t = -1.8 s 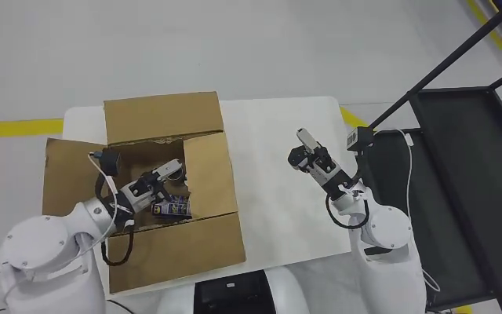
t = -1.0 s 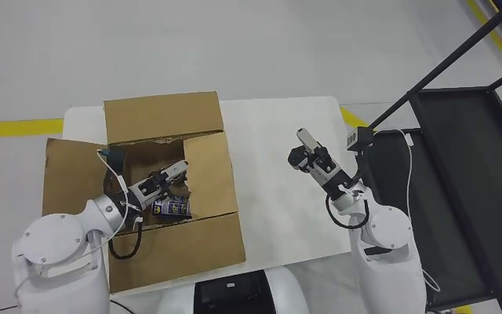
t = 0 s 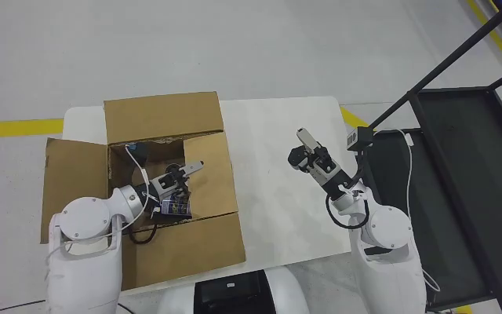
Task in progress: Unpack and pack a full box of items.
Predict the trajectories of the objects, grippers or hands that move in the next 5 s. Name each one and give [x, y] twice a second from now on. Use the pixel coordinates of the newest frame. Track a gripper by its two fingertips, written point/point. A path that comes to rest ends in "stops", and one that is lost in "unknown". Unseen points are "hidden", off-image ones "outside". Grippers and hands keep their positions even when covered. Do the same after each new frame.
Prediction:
robot's left gripper: [189, 182]/[202, 162] [193, 175]/[202, 161] [197, 167]/[201, 160] [208, 155]/[213, 147] [224, 143]/[229, 134] [240, 138]/[248, 128] [251, 145]/[261, 135] [252, 156]/[265, 146] [250, 161]/[267, 149] [215, 148]/[225, 131] [138, 151]/[133, 134]
robot's right gripper: [302, 130]/[291, 149] [302, 130]/[291, 149] [302, 130]/[291, 149] [307, 127]/[294, 146] [355, 116]/[329, 130] stops

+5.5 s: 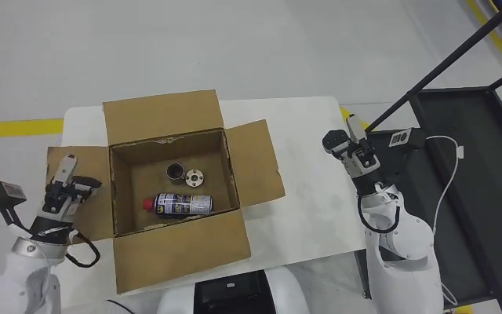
brown cardboard box: [173, 183] [175, 182] [174, 183] [174, 183] [174, 183] [174, 183] [174, 183] [174, 178] [174, 170] [174, 163] [173, 156]
round metal flange with holes: [195, 178] [195, 178] [195, 178] [195, 178] [195, 178] [195, 178] [195, 178] [195, 174] [195, 168] [194, 162] [194, 156]
hollow metal cylinder: [176, 172] [177, 172] [177, 172] [177, 172] [177, 172] [177, 172] [177, 172] [177, 168] [177, 162] [176, 156] [176, 150]
robot's left gripper: [93, 173]/[70, 158] [103, 192]/[75, 177] [48, 194]/outside outside outside outside stops
robot's right gripper: [355, 116]/[329, 130] [355, 116]/[329, 130] [355, 116]/[329, 130] [301, 124]/[301, 120] [256, 140]/[277, 110] [232, 142]/[265, 105] [210, 196]/[230, 137] [186, 209]/[205, 152] [171, 202]/[198, 154] [164, 198]/[194, 152] [164, 198]/[194, 152]

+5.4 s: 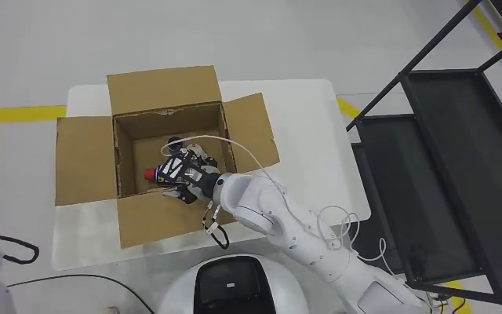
brown cardboard box: [173, 151] [174, 158] [174, 165] [174, 173] [174, 180] [174, 188] [175, 195] [175, 202] stops
hollow metal cylinder: [176, 145] [176, 152] [176, 158] [177, 164] [177, 171] [177, 177] [178, 183] [178, 189] stops
robot's right gripper: [164, 198]/[194, 152] [165, 198]/[196, 152] [168, 194]/[199, 152] [174, 196]/[203, 157] [177, 198]/[206, 160] [180, 212]/[205, 172] [183, 211]/[206, 175] [185, 208]/[204, 180] [190, 200]/[199, 186] [193, 194]/[203, 180] [188, 189]/[199, 174]

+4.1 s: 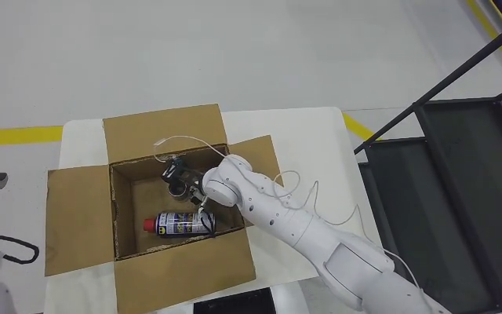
round metal flange with holes: hidden hidden hidden [208, 175] [242, 167] [278, 168] [289, 174] [293, 179] [289, 181] stops
robot's right gripper: [190, 199]/[199, 185] [192, 194]/[202, 180] [188, 188]/[199, 172] [196, 180]/[209, 164] [234, 168]/[248, 155] [268, 171]/[282, 161] [286, 174]/[300, 167] [283, 182]/[296, 176] [279, 180]/[292, 174] [276, 183]/[289, 177] [275, 184]/[291, 177]

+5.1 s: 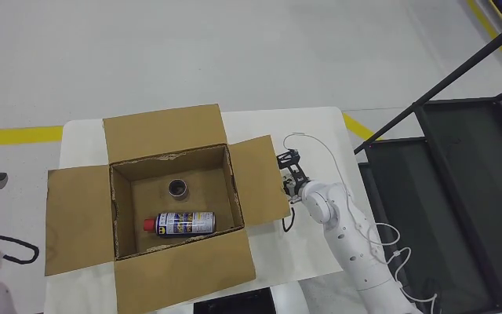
robot's right gripper: [274, 184]/[292, 177] [270, 188]/[304, 173] [270, 187]/[306, 172] [273, 182]/[310, 167] [284, 174]/[324, 159] [284, 166]/[326, 150] [277, 163]/[316, 144] [250, 171]/[287, 134] [218, 180]/[247, 137] [191, 201]/[210, 155] [176, 215]/[191, 172]

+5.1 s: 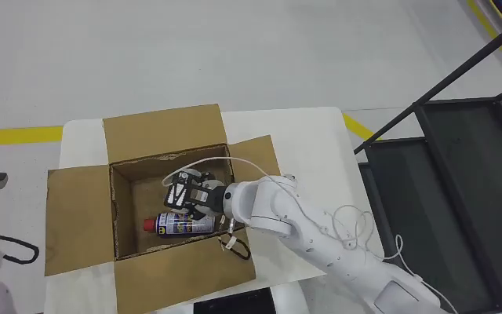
robot's right gripper: [173, 216]/[187, 173] [185, 222]/[197, 172] [182, 231]/[191, 178] [168, 223]/[186, 178] [166, 213]/[190, 173] [166, 205]/[190, 172] [168, 199]/[188, 174] [167, 198]/[186, 174] [168, 191]/[178, 179] [172, 190]/[181, 178] [173, 187]/[182, 174]

